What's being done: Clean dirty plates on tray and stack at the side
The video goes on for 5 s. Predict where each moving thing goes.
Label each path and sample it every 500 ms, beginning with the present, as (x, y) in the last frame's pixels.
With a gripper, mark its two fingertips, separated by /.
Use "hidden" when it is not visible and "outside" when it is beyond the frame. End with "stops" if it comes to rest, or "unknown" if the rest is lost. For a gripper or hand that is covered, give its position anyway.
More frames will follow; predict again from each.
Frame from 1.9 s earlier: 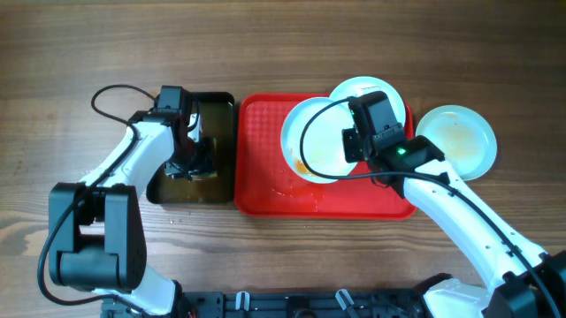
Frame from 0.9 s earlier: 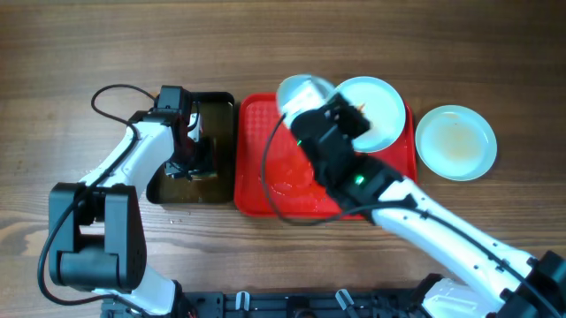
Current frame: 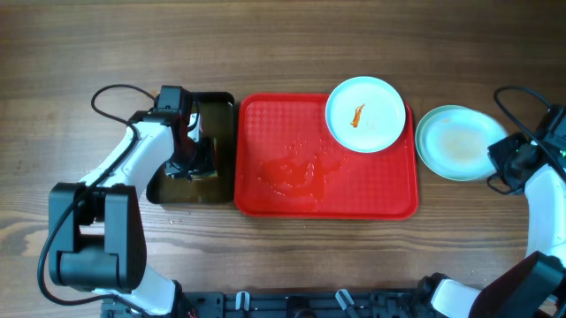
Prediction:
light blue plate: (366, 114) (358, 122) (350, 130) (341, 138) (330, 145) (319, 151) (310, 156) stops
green and yellow sponge: (204, 160) (204, 160) (204, 160) (205, 160) (206, 160) (207, 159) (208, 159) (209, 159) (210, 162) (206, 141) (199, 104)
robot's left gripper: (195, 170)/(216, 166) (195, 170)/(216, 166) (195, 169)/(216, 165) (194, 168)/(217, 164) (198, 151)/(219, 148) (197, 161)/(218, 157) (210, 168)/(212, 168) (197, 151)/(230, 147) (211, 158)/(217, 157) (209, 140)/(210, 140) (198, 93)/(198, 93)
robot's right gripper: (501, 159)/(504, 164) (419, 118)/(449, 138) (378, 139)/(391, 147) (366, 160)/(366, 160) (347, 168)/(348, 168) stops

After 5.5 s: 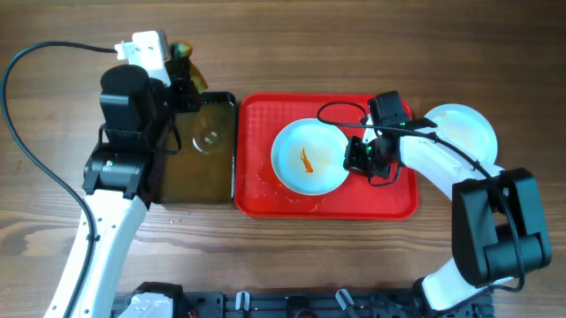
green and yellow sponge: (191, 67) (228, 93) (265, 119) (295, 143) (296, 157) (223, 142) (208, 146) (207, 155) (206, 164) (203, 156) (205, 157)
robot's left gripper: (184, 60)/(184, 60) (190, 80)/(190, 80) (227, 134)/(227, 134) (318, 148)/(318, 148) (304, 150)/(304, 150) (229, 129)/(229, 129) (196, 155)/(222, 152) (205, 152)/(212, 151) (207, 169)/(208, 169) (196, 147)/(221, 144) (198, 157)/(218, 155)

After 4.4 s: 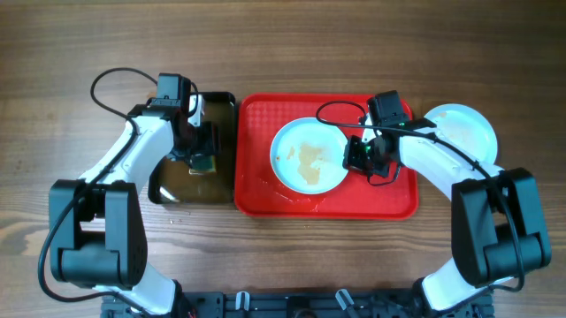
light blue plate: (310, 155) (310, 155) (310, 155) (308, 154) (313, 151) (334, 139) (306, 130) (388, 115) (445, 122) (456, 138) (458, 141)
robot's left gripper: (195, 149)/(221, 146) (209, 152)/(209, 152) (193, 166)/(221, 163) (193, 169)/(223, 165) (191, 169)/(227, 164) (191, 167)/(228, 162) (191, 167)/(229, 162) (191, 167)/(229, 161) (190, 162)/(228, 157) (172, 165)/(213, 153) (149, 171)/(196, 164)
robot's right gripper: (346, 166)/(347, 166) (346, 166)/(347, 166) (346, 166)/(347, 166) (344, 162)/(348, 163) (347, 151)/(348, 151) (377, 124)/(377, 124) (327, 101)/(328, 101) (426, 117)/(426, 117) (470, 131)/(485, 145) (363, 152)/(404, 154) (403, 167)/(453, 164)

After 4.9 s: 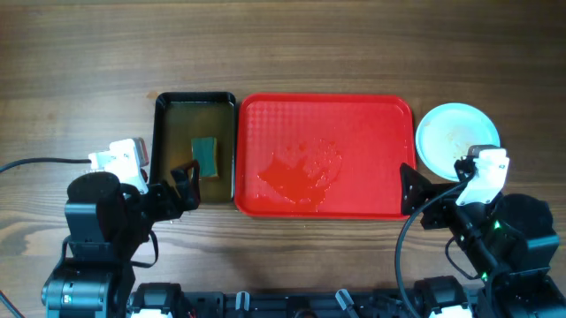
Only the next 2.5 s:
robot's left gripper: (148, 171)/(196, 164) (149, 171)/(196, 164) (149, 172)/(196, 165) (149, 172)/(196, 165) (148, 173)/(196, 166) (141, 159)/(188, 161)
robot's right gripper: (403, 165)/(454, 162) (404, 171)/(455, 169) (397, 161)/(446, 151) (385, 169)/(432, 157) stops

